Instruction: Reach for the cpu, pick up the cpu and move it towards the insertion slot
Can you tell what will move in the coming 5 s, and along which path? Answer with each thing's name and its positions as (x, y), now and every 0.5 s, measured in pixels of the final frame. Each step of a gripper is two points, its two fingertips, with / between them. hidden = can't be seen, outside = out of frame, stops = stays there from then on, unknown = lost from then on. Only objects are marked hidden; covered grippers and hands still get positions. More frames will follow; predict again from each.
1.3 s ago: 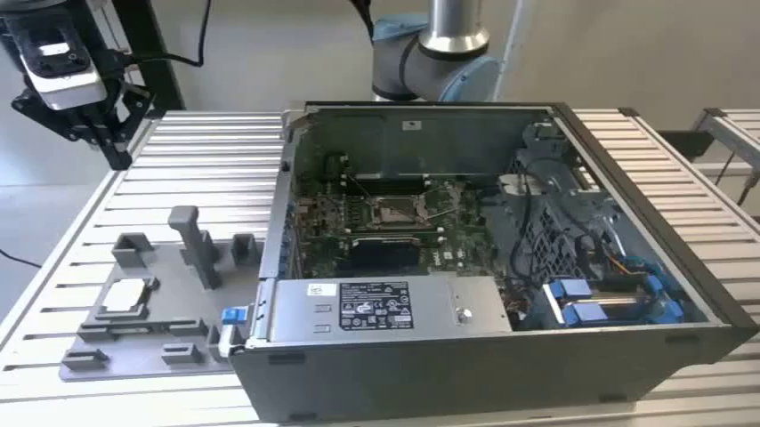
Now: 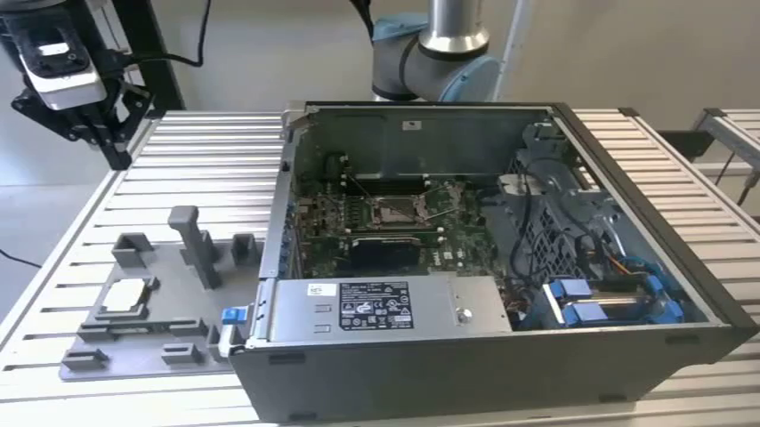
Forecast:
black two-finger gripper: (118, 167)/(125, 166) (107, 172)/(114, 171) (96, 177)/(103, 176) (85, 182)/(92, 181) (74, 187)/(81, 186) (72, 187)/(82, 186) (63, 186)/(89, 185) (54, 185)/(96, 184) (47, 184)/(102, 183) stops

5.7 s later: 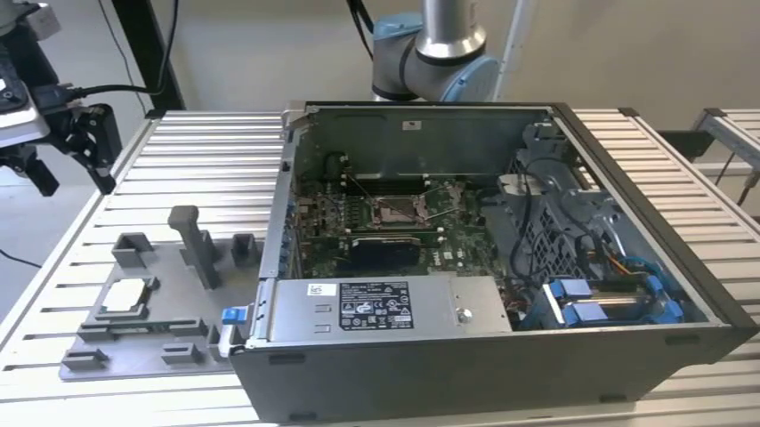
black two-finger gripper: (51, 193)/(106, 191) (55, 199)/(109, 197) (58, 205)/(112, 204) (62, 211)/(114, 210) (65, 216)/(117, 214) (69, 223)/(120, 220) (72, 229)/(123, 227) (74, 236)/(125, 234) (77, 244)/(128, 241) (79, 251)/(130, 249) (82, 256)/(132, 254)

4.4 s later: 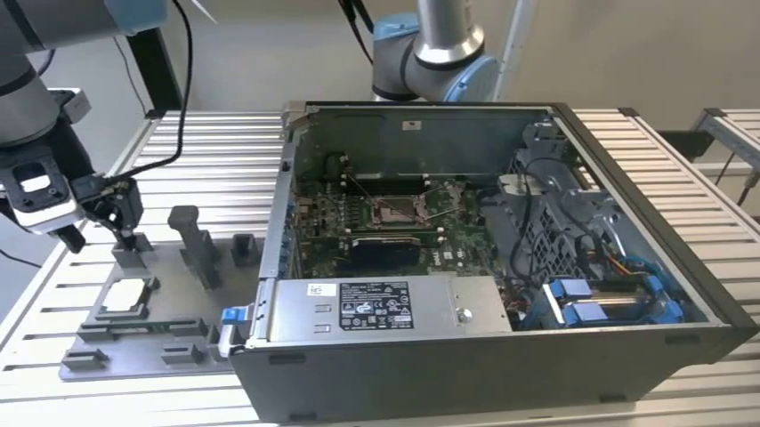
black two-finger gripper: (78, 250)/(129, 248) (81, 255)/(131, 253) (84, 260)/(133, 258) (86, 265)/(135, 262) (89, 270)/(137, 267) (91, 275)/(138, 272) (92, 280)/(139, 277) (93, 285)/(140, 282) (93, 288)/(141, 286) (94, 292)/(142, 289) (95, 295)/(142, 293)

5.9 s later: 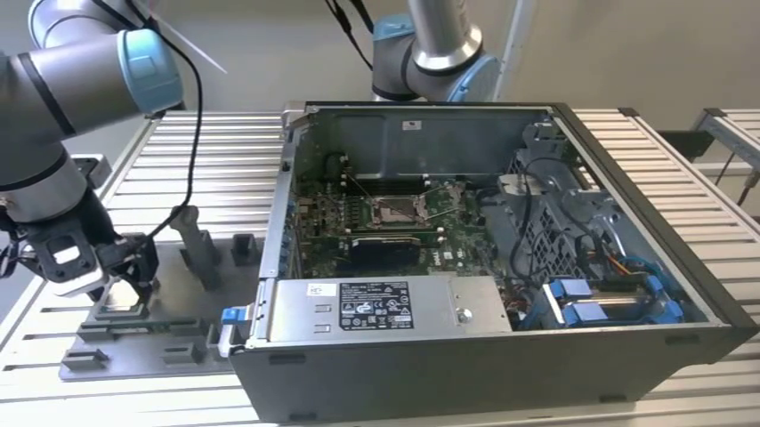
silver square CPU chip: (123, 294) (123, 294) (123, 294) (123, 294) (123, 294) (122, 294) (121, 292) (118, 289) (116, 287) (114, 284) (111, 280)
black two-finger gripper: (97, 299)/(144, 297) (98, 301)/(145, 298) (99, 302)/(145, 300) (99, 302)/(145, 300) (100, 302)/(144, 300) (103, 301)/(141, 299) (101, 299)/(139, 297) (99, 296)/(137, 294) (97, 294)/(135, 291) (94, 291)/(133, 289) (91, 288)/(130, 285)

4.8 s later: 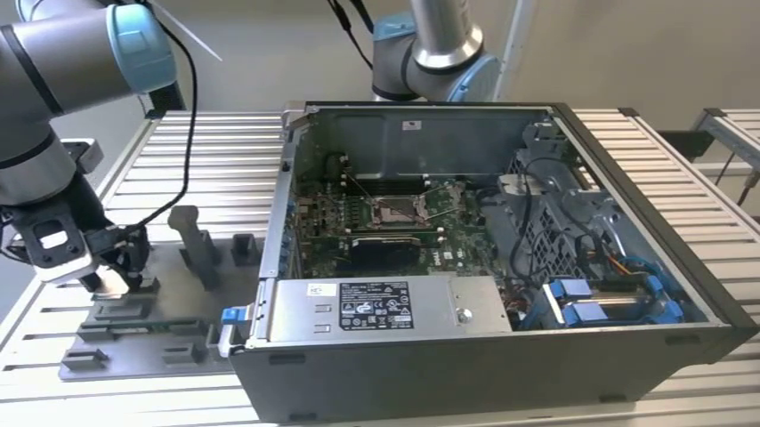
silver square CPU chip: (113, 282) (109, 278) (105, 273) (101, 268) (98, 262) (93, 256) (87, 250) (80, 243) (74, 235) (69, 228) (63, 220)
black two-finger gripper: (93, 289)/(132, 287) (89, 285)/(128, 282) (86, 280)/(125, 278) (82, 276)/(122, 273) (78, 270)/(118, 268) (74, 263)/(114, 262) (68, 257)/(110, 255) (62, 249)/(104, 248) (56, 241)/(98, 240) (50, 233)/(93, 232) (44, 225)/(87, 223)

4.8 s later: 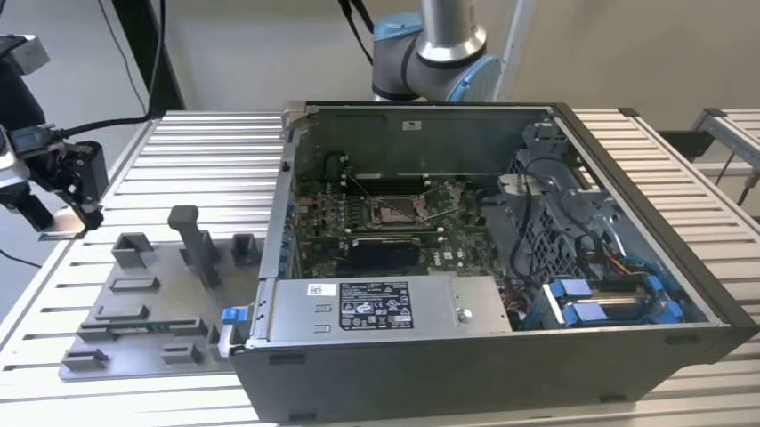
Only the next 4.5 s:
silver square CPU chip: (65, 223) (60, 215) (53, 205) (45, 193) (44, 190) (42, 186) (40, 182) (43, 179) (63, 178) (82, 177)
black two-finger gripper: (46, 228)/(89, 227) (40, 220)/(85, 218) (32, 210)/(79, 208) (23, 198)/(71, 197) (21, 194)/(70, 193) (19, 190)/(69, 189) (18, 186)/(68, 185) (21, 183)/(72, 181) (40, 183)/(91, 181) (60, 182)/(110, 181)

